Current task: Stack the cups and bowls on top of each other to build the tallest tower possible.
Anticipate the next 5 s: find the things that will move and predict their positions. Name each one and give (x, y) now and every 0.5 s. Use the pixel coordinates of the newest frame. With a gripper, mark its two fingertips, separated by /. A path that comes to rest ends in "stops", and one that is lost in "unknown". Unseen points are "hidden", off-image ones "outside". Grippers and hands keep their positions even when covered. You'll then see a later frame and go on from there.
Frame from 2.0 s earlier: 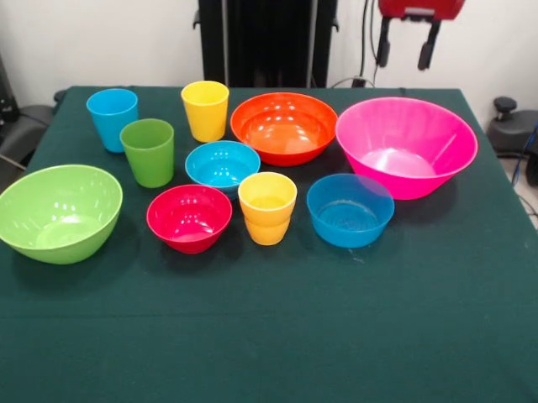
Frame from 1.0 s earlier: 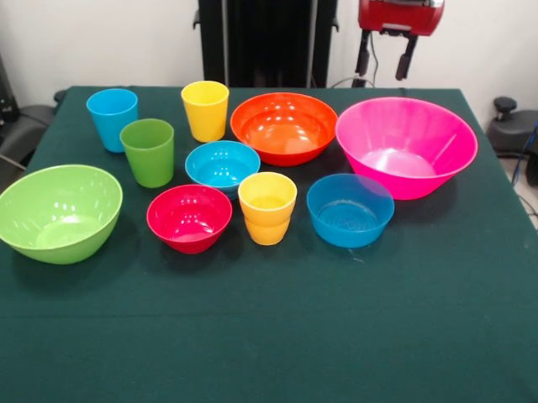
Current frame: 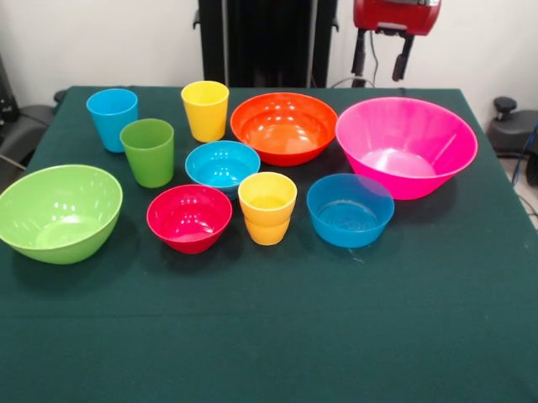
gripper: (395, 81)/(365, 77) (382, 89)/(353, 85) (379, 102)/(350, 97) (378, 107)/(349, 103) (380, 107)/(351, 103) (381, 108)/(352, 104) (385, 111)/(355, 107) (388, 114)/(359, 111) (388, 117)/(360, 114) (385, 118)/(356, 114) (383, 118)/(354, 115)

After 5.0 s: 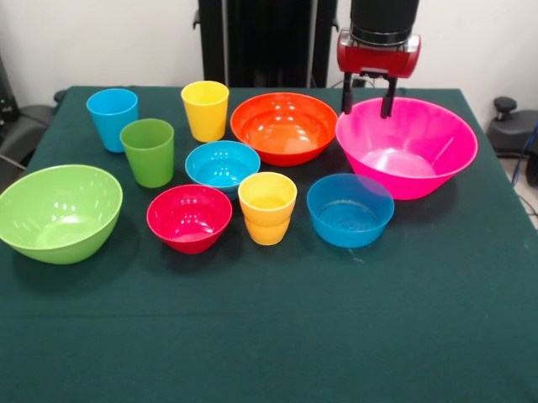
large pink bowl: (407, 147) (407, 147) (407, 147) (407, 147) (407, 147) (406, 145) (400, 136) (398, 135) (400, 134) (403, 133) (406, 136)
gripper: (383, 118)/(354, 115) (385, 118)/(356, 115) (386, 119)/(357, 116) (385, 120)/(356, 117) (375, 123)/(347, 119) (370, 136)/(343, 133) (361, 150)/(334, 147) (360, 152)/(333, 149) (362, 152)/(334, 149) (372, 153)/(344, 150) (377, 151)/(348, 148)

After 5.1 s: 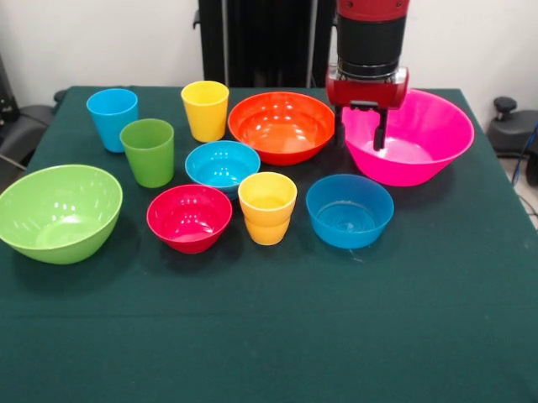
large pink bowl: (407, 136) (407, 136) (407, 136) (407, 136) (407, 136) (410, 136) (417, 136) (427, 140) (420, 145) (389, 131) (395, 126)
gripper: (377, 151)/(348, 148) (376, 151)/(348, 149) (374, 155)/(347, 152) (370, 158)/(344, 156) (369, 162)/(343, 161) (371, 162)/(345, 161) (367, 158)/(359, 158) (372, 150)/(370, 150) (363, 142)/(363, 142) (330, 125)/(330, 125) (342, 118)/(342, 118)

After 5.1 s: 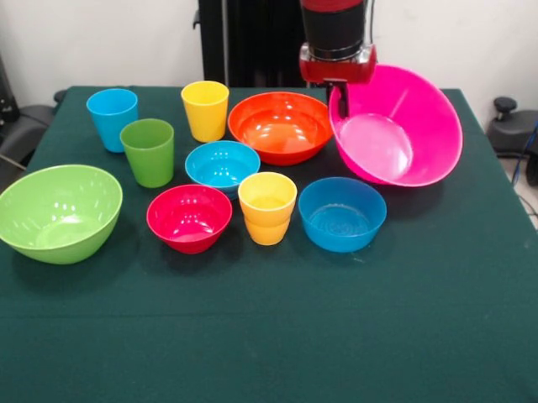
large pink bowl: (396, 126) (412, 134) (432, 139) (441, 138) (435, 132) (412, 144) (407, 146) (407, 148) (412, 149) (405, 151) (399, 153)
gripper: (342, 119)/(342, 119) (355, 134)/(355, 134) (378, 140)/(378, 140) (388, 136)/(388, 136) (383, 119)/(383, 119) (358, 132)/(358, 132) (364, 138)/(344, 135) (370, 139)/(343, 136) (384, 119)/(355, 115) (373, 118)/(344, 114) (345, 132)/(319, 127)

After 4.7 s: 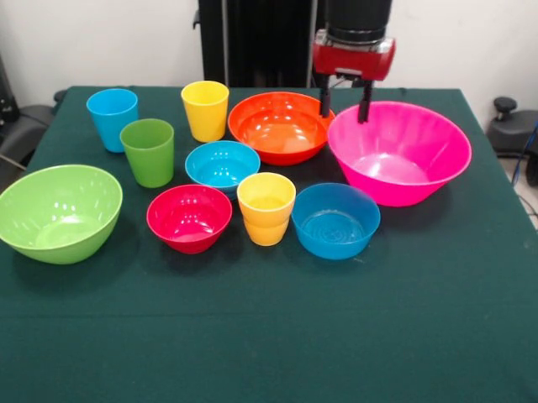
gripper: (362, 123)/(334, 118) (345, 137)/(318, 131) (343, 146)/(314, 141) (297, 131)/(269, 124) (274, 128)/(246, 121) (296, 161)/(267, 155) (315, 193)/(286, 188) (305, 207)/(276, 202) (304, 213)/(275, 208) (291, 220)/(288, 220) (291, 220)/(289, 220)

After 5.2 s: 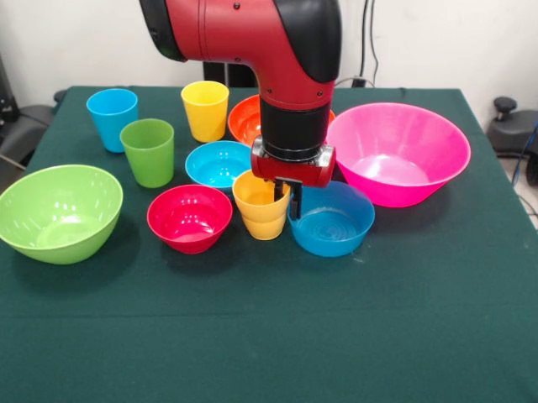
translucent blue bowl: (331, 218) (334, 222) (349, 237) (383, 259) (433, 283) (469, 296) (481, 301) stops
ridged yellow cup: (262, 203) (265, 207) (277, 222) (308, 241) (355, 261) (389, 272) (401, 275) stops
gripper: (291, 220)/(289, 220) (294, 225)/(291, 224) (307, 240)/(305, 240) (337, 259)/(335, 259) (386, 282)/(384, 281) (427, 297)/(424, 296) (450, 304)/(414, 298) (451, 303)/(415, 296) (451, 303)/(415, 296) (444, 296)/(407, 289) (423, 279)/(422, 279)

